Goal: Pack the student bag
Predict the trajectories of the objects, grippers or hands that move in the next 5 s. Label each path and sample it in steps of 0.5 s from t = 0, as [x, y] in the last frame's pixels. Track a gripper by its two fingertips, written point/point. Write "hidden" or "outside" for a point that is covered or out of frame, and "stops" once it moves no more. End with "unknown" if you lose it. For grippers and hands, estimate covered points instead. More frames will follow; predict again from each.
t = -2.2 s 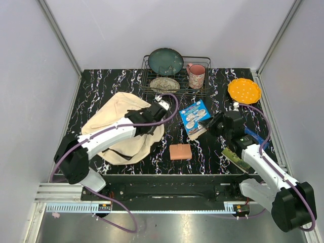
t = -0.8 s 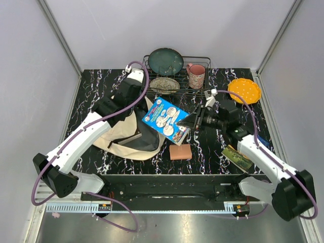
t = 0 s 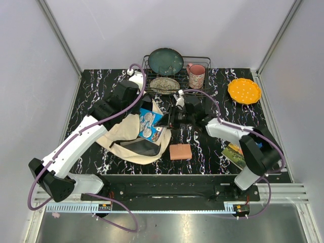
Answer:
bright blue illustrated book: [147, 124] [139, 121] hidden [134, 120] [134, 120] hidden hidden hidden hidden hidden hidden
Animal Farm book: [246, 150] [246, 150] [246, 150] [246, 150] [246, 150] [246, 150] [246, 150] [246, 150] [242, 145] [231, 140] [215, 137]
robot's left gripper: [137, 103]/[138, 103] [139, 104]/[139, 104] [141, 105]/[141, 105] [139, 106]/[139, 106] [137, 106]/[138, 106] [153, 97]/[171, 103] [189, 116]/[202, 124] [193, 116]/[205, 125] [193, 117]/[205, 125] [198, 117]/[210, 124] [197, 128]/[211, 129]
robot's right gripper: [155, 125]/[157, 126] [140, 123]/[142, 125] [129, 120]/[131, 121] [133, 125]/[142, 128] [147, 127]/[159, 129] [217, 116]/[229, 127] [249, 136]/[258, 153] [259, 144]/[264, 161] [253, 141]/[258, 157] [242, 127]/[246, 138] [226, 128]/[229, 137]

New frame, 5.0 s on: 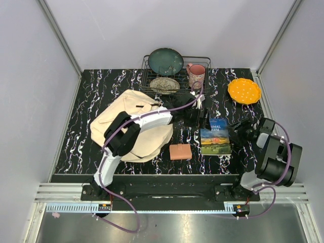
Animal Farm book: [215, 137] [210, 138] [209, 137] [206, 136] [206, 135] [207, 130] [205, 121] [197, 114] [188, 115] [173, 113] [161, 106]
robot's left gripper: [197, 128]/[211, 129] [197, 133]/[210, 133] [196, 131]/[208, 131] [195, 129]/[206, 129] [194, 128]/[206, 129] [193, 129]/[205, 130] [179, 101]/[191, 100] [183, 102]/[194, 101] [188, 102]/[190, 102] [169, 99]/[170, 98] [153, 93]/[153, 93]
robot's right gripper: [226, 128]/[230, 137] [220, 132]/[224, 141] [220, 135]/[222, 139] [217, 134]/[219, 138] [215, 133]/[216, 135] [219, 131]/[219, 131] [217, 117]/[217, 117] [208, 112]/[208, 112] [201, 114]/[201, 114] [200, 108]/[203, 113] [177, 123]/[179, 129]

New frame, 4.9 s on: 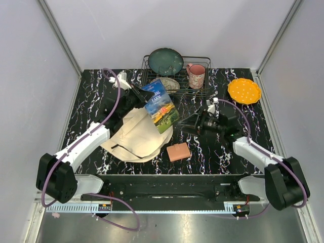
Animal Farm book: [160, 106] [161, 106] [160, 106] [191, 103] [213, 116] [211, 118] [204, 119] [189, 120] [165, 121] [148, 124] hidden
robot's left gripper: [152, 93]/[153, 93] [152, 94]/[153, 93] [149, 96]/[150, 95] [149, 106]/[164, 104] [161, 126]/[175, 137] [156, 126]/[167, 137] [160, 128]/[160, 128] [147, 109]/[147, 109] [143, 105]/[144, 105] [147, 106]/[147, 106] [147, 106]/[147, 106]
robot's right gripper: [179, 123]/[182, 129] [168, 120]/[170, 126] [168, 116]/[167, 116] [193, 112]/[193, 112] [214, 123]/[215, 124] [211, 125]/[212, 125] [209, 125]/[209, 126] [195, 125]/[195, 125] [173, 130]/[173, 130] [155, 128]/[155, 128] [138, 119]/[139, 119]

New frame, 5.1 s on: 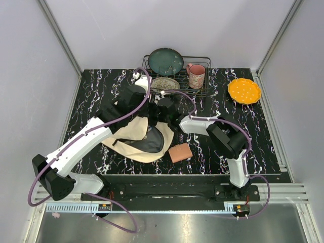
robot's left gripper: [147, 106]/[147, 106] [145, 103]/[147, 103] [140, 103]/[147, 104] [131, 108]/[148, 110] [129, 112]/[146, 113] [128, 112]/[145, 113] [127, 112]/[145, 113] [127, 113]/[144, 113] [138, 113]/[154, 115] [149, 136]/[163, 139] [127, 131]/[145, 129]
robot's right gripper: [136, 119]/[137, 119] [139, 120]/[150, 123] [162, 121]/[174, 123] [178, 117]/[189, 122] [160, 129]/[170, 131] [157, 134]/[160, 135] [165, 136]/[165, 136] [177, 144]/[177, 144] [187, 120]/[199, 125] [177, 104]/[188, 109] [170, 109]/[180, 113]

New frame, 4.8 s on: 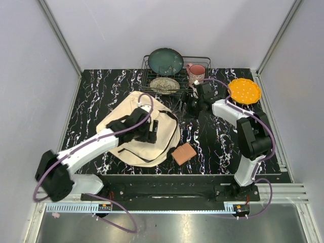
salmon leather wallet: [184, 154] [184, 154] [184, 154] [184, 154] [183, 155] [181, 156] [179, 158] [199, 143] [214, 133] [218, 131] [218, 131]
robot's left gripper: [141, 136]/[156, 138] [117, 150]/[133, 141] [116, 159]/[129, 148] [118, 155]/[131, 143] [119, 154]/[133, 143] [121, 154]/[135, 144] [122, 153]/[136, 144] [120, 151]/[134, 142] [118, 148]/[132, 139] [115, 151]/[130, 141] [116, 158]/[129, 146]
robot's right gripper: [173, 113]/[183, 117] [167, 105]/[178, 107] [174, 116]/[185, 119] [189, 135]/[200, 141] [186, 143]/[196, 148] [186, 149]/[191, 151] [185, 151]/[185, 151] [204, 139]/[204, 139] [228, 129]/[229, 131] [227, 115]/[237, 126] [186, 109]/[195, 115]

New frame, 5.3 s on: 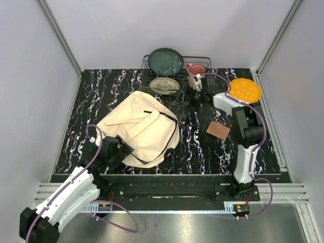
cream backpack: [138, 130] [144, 132] [152, 136] [162, 135] stops
robot's left gripper: [121, 161]/[133, 149] [124, 159]/[136, 148] [127, 155]/[141, 146] [128, 131]/[143, 126] [117, 119]/[134, 114] [125, 116]/[142, 112] [128, 117]/[143, 113] [128, 119]/[144, 114] [136, 107]/[151, 100] [137, 111]/[152, 106] [142, 122]/[157, 120]
robot's right gripper: [174, 105]/[183, 110] [171, 113]/[171, 114] [182, 136]/[182, 136] [186, 147]/[190, 149] [186, 135]/[195, 140] [186, 131]/[198, 138] [192, 129]/[204, 137] [195, 130]/[207, 137] [196, 129]/[208, 138] [201, 132]/[213, 140] [202, 136]/[213, 144]

